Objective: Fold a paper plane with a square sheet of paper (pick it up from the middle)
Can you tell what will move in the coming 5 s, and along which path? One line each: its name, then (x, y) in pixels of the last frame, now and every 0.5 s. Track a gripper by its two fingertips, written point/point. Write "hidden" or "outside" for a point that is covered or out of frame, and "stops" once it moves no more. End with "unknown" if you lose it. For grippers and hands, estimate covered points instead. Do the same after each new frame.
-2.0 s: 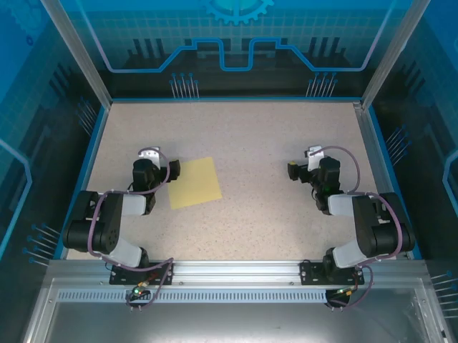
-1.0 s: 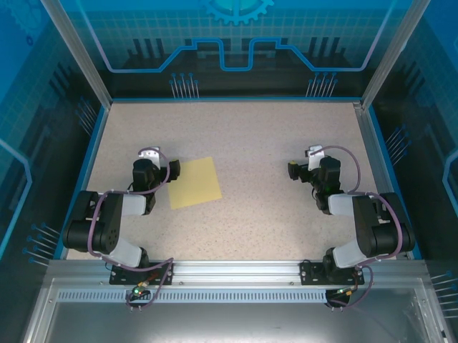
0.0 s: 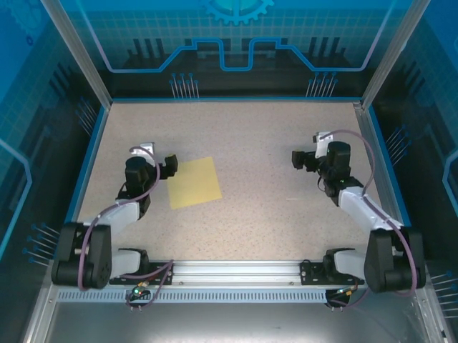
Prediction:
yellow square paper sheet: (192, 182) (192, 182) (192, 182) (192, 182) (206, 186) (223, 194) (223, 194) (223, 194) (223, 194) (225, 193) (228, 191)
robot's left gripper: (147, 157)/(171, 155) (156, 159)/(176, 150) (193, 173)/(214, 169) (192, 178)/(214, 173) (208, 185)/(230, 181) (224, 192)/(246, 189) (192, 184)/(214, 177) (176, 190)/(197, 180) (172, 186)/(194, 176) stops
robot's right gripper: (297, 152)/(321, 149) (276, 165)/(296, 167) (259, 175)/(280, 175) (252, 182)/(273, 182) (260, 187)/(283, 189) (266, 188)/(289, 192) (242, 188)/(263, 189) (216, 190)/(235, 189) (212, 205)/(231, 202) (220, 205)/(236, 200) (229, 202)/(243, 196)

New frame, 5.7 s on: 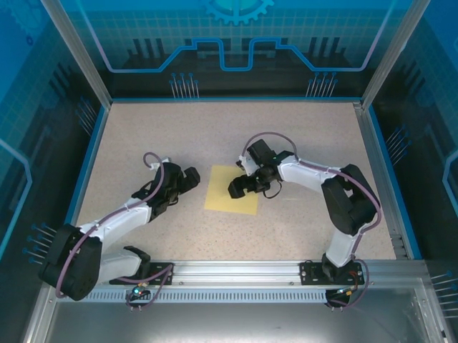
robot's left gripper: (172, 185)/(193, 174) (172, 185)/(194, 176) (163, 185)/(186, 175) (163, 186)/(185, 176) (171, 183)/(193, 175) (171, 186)/(193, 178) stops
robot's right gripper: (232, 195)/(249, 191) (218, 199)/(237, 197) (207, 200)/(226, 198) (213, 209)/(230, 206) (219, 199)/(239, 194) (225, 196)/(247, 188) (225, 196)/(248, 190) stops

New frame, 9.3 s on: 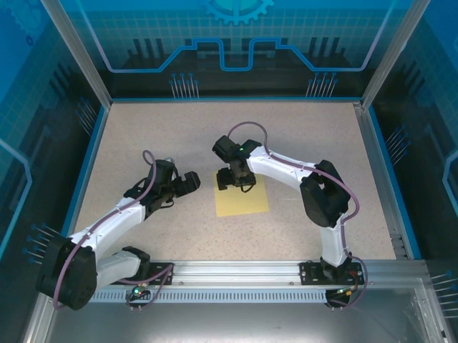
yellow square paper sheet: (240, 191) (239, 191) (239, 191) (236, 190) (225, 178) (237, 191) (239, 193) stops
robot's left gripper: (173, 188)/(195, 180) (173, 188)/(195, 180) (173, 188)/(195, 180) (173, 188)/(195, 180) (174, 188)/(195, 180) (191, 185)/(211, 178) (204, 187)/(221, 181) stops
robot's right gripper: (225, 186)/(244, 183) (226, 195)/(249, 190) (227, 195)/(247, 191) (230, 191)/(238, 190) (225, 179)/(232, 180) (238, 192)/(249, 196) (244, 195)/(258, 199) (242, 196)/(259, 199) (245, 197)/(263, 200) (243, 196)/(262, 198) (242, 197)/(262, 198)

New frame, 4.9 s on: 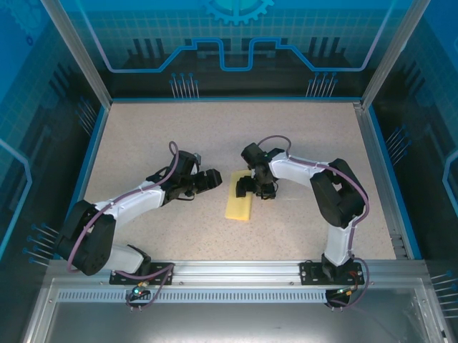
robot's left gripper: (203, 186)/(219, 180) (204, 187)/(220, 180) (204, 187)/(220, 181) (214, 185)/(218, 184) (228, 186)/(228, 186) (233, 189)/(233, 189) stops
robot's right gripper: (242, 197)/(262, 198) (242, 198)/(262, 198) (241, 198)/(262, 198) (242, 198)/(262, 198) (242, 198)/(262, 198) (242, 198)/(262, 199) (242, 197)/(262, 198) (243, 183)/(248, 184) (240, 195)/(242, 196) (246, 203)/(248, 204) (245, 200)/(248, 200)

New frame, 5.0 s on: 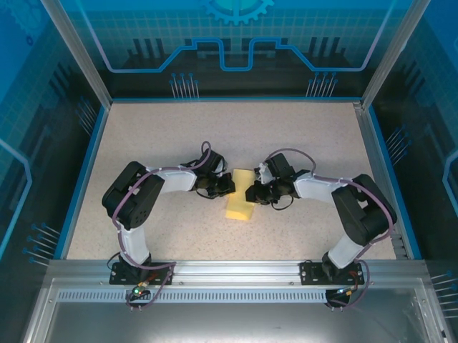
robot's right gripper: (246, 200)/(248, 200) (247, 208)/(250, 209) (247, 213)/(249, 213) (246, 213)/(248, 214) (247, 219)/(249, 219) (243, 192)/(246, 193) (246, 196)/(248, 198) (246, 191)/(249, 192) (248, 185)/(250, 186) (249, 185)/(251, 187) (248, 179)/(251, 180)

